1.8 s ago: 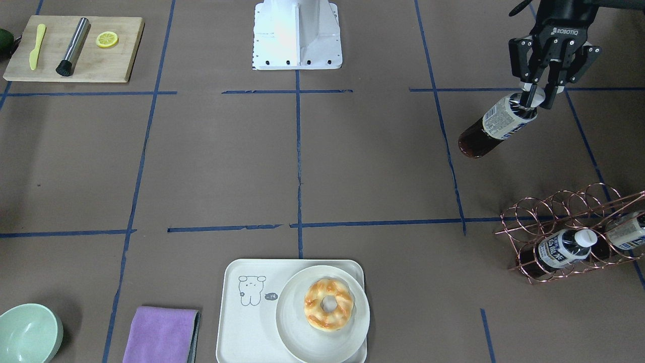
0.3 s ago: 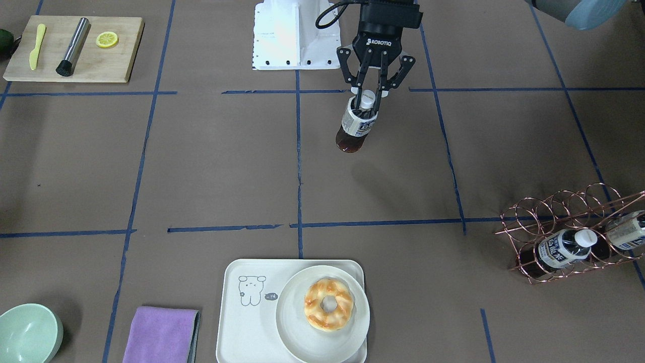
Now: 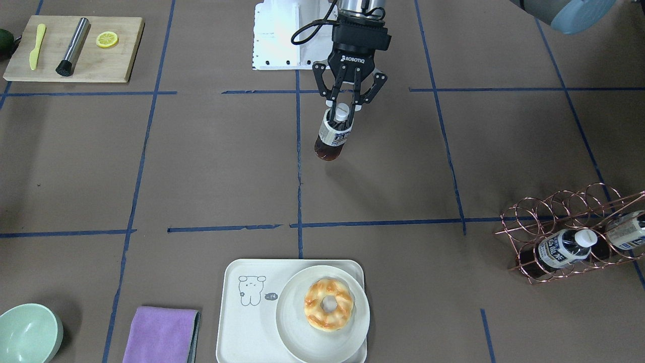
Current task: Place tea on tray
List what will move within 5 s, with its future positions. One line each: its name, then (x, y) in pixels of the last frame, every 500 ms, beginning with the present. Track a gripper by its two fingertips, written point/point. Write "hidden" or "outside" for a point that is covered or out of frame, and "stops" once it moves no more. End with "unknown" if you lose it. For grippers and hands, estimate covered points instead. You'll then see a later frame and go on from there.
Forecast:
dark tea bottle with white cap: (334, 133) (319, 144) (304, 154) (301, 154) (297, 154) stops
robot's left gripper: (348, 120)/(333, 117) (321, 139)/(306, 137) (313, 143)/(297, 141) (311, 143)/(296, 142) (320, 140)/(281, 136) (320, 128)/(275, 121) (359, 128)/(314, 120) (438, 123)/(396, 118) (516, 112)/(474, 109) (594, 101)/(551, 97) outside/(602, 104)
robot's right gripper: outside outside outside outside outside outside outside outside (55, 119)/(8, 128) (185, 110)/(141, 115) (255, 96)/(211, 99)

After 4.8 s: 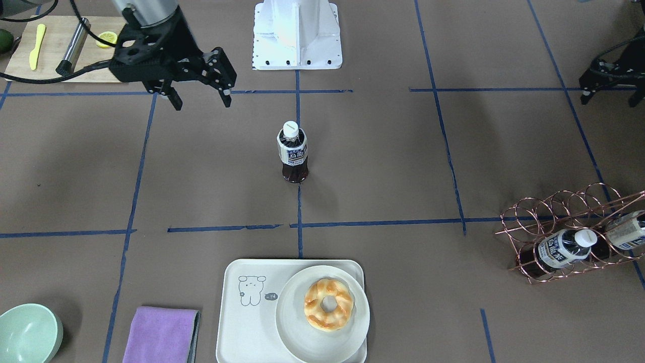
dark tea bottle with white cap: (293, 153) (293, 153) (293, 153) (293, 153) (293, 153) (293, 153) (288, 158) (283, 164) (273, 186) (255, 241) (238, 294)
robot's left gripper: (636, 104)/(591, 102) outside/(604, 105) outside/(603, 105) outside/(603, 105) outside/(603, 105) outside/(603, 106) outside/(603, 106) outside/(603, 106) outside/(603, 106) outside/(605, 105) outside/(610, 105)
robot's right gripper: (235, 100)/(191, 103) (290, 100)/(247, 101) (314, 116)/(273, 115) (311, 124)/(275, 122) (307, 128)/(276, 126) (303, 129)/(278, 128) (300, 130)/(281, 129) (293, 132)/(277, 131) (259, 164)/(241, 163) (243, 235)/(224, 235) (233, 272)/(214, 271)

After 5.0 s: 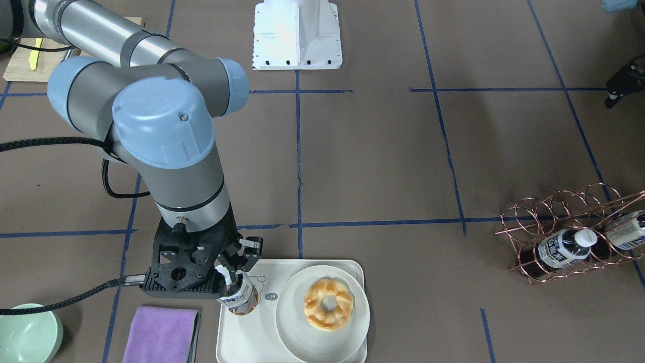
robot's left gripper: outside/(610, 105) outside/(612, 104) outside/(613, 104) outside/(613, 105) outside/(613, 105) outside/(613, 105) outside/(618, 105) outside stops
robot's right gripper: (233, 270)/(214, 270) (232, 283)/(213, 283) (235, 285)/(216, 285) (236, 287)/(217, 288) (249, 284)/(202, 286) (231, 244)/(178, 249) (158, 154)/(106, 158) (57, 124)/(1, 133) outside outside outside

